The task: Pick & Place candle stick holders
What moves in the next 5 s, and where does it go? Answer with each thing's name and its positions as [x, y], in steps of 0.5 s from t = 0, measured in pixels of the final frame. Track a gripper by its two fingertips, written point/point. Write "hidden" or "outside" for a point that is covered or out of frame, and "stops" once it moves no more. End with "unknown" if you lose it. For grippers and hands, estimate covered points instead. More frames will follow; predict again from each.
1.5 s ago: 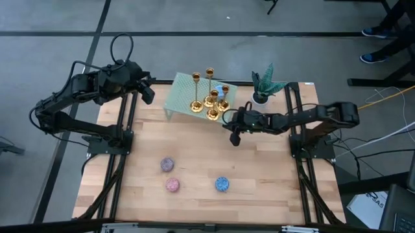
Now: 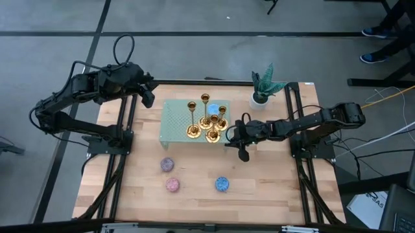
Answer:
robot's left gripper: [154, 79]/[158, 83] [154, 79]/[159, 84] [154, 79]/[158, 84] [164, 92]/[166, 98] [183, 122]/[185, 127] [194, 119]/[195, 125] [196, 121]/[197, 125] [195, 124]/[196, 125] [194, 123]/[195, 128] [176, 135]/[177, 143] [173, 156]/[168, 166]
robot's right gripper: [226, 147]/[226, 146] [229, 148]/[229, 145] [235, 148]/[234, 143] [241, 133]/[241, 128] [241, 128]/[242, 123] stops

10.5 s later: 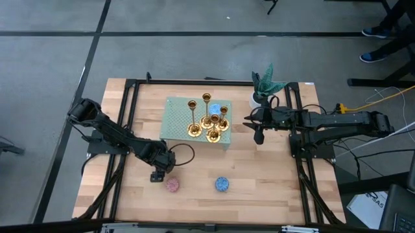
purple candle tin: hidden hidden [165, 162] [165, 135] [168, 118] [172, 103] stops
robot's left gripper: [164, 159]/[164, 172] [165, 161]/[166, 173] [165, 156]/[166, 168] [163, 128]/[166, 140] [165, 105]/[169, 116] [171, 95]/[174, 106] [174, 99]/[177, 109] [172, 97]/[176, 109] [162, 91]/[168, 102] [162, 113]/[166, 126] [161, 135]/[160, 150]

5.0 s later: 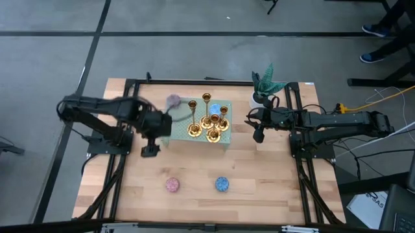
pink candle tin: [172, 184] [172, 184] hidden hidden hidden hidden hidden [173, 148] [179, 126] [185, 103] [190, 88]
robot's left gripper: [161, 135]/[160, 150] [173, 163]/[167, 178] [174, 177]/[167, 191] [177, 175]/[172, 189] [178, 177]/[174, 189] [175, 175]/[171, 186] [175, 162]/[173, 175] [174, 139]/[176, 152] [175, 108]/[179, 120] [183, 87]/[189, 98] [189, 83]/[195, 93]

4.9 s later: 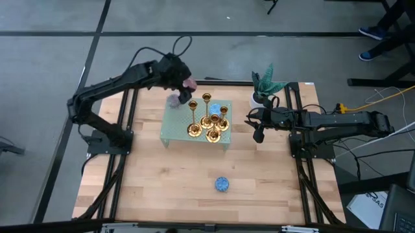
pink candle tin: [189, 85] [192, 95] [191, 99] [189, 101] [187, 102] stops
robot's left gripper: [189, 80]/[194, 90] [191, 90]/[196, 100] [191, 94]/[196, 104] [191, 97]/[195, 106] [189, 97]/[194, 107] [192, 86]/[197, 96] [179, 64]/[186, 75] [167, 66]/[175, 76] stops
robot's right gripper: [245, 121]/[246, 117] [245, 121]/[246, 117] [245, 121]/[246, 117] [245, 121]/[246, 117] [245, 121]/[246, 117] [245, 121]/[246, 117] [245, 122]/[246, 116] [245, 121]/[246, 116] [241, 121]/[242, 115] [232, 111]/[233, 106] [225, 119]/[225, 114]

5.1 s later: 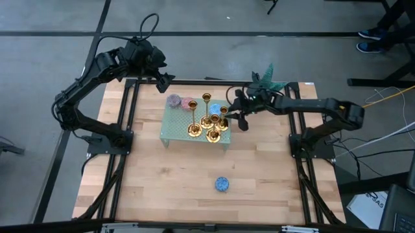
light blue candle tin: [215, 109] [212, 108] [211, 107] [210, 107] [210, 107] [207, 106] stops
robot's right gripper: [225, 117]/[224, 112] [221, 113]/[221, 108] [217, 108]/[217, 104] [220, 107]/[220, 102] [219, 110]/[218, 106] [215, 108]/[215, 103] [215, 101]/[214, 96] [230, 104]/[230, 100] [244, 130]/[242, 125] [243, 158]/[242, 153] [232, 184]/[232, 179]

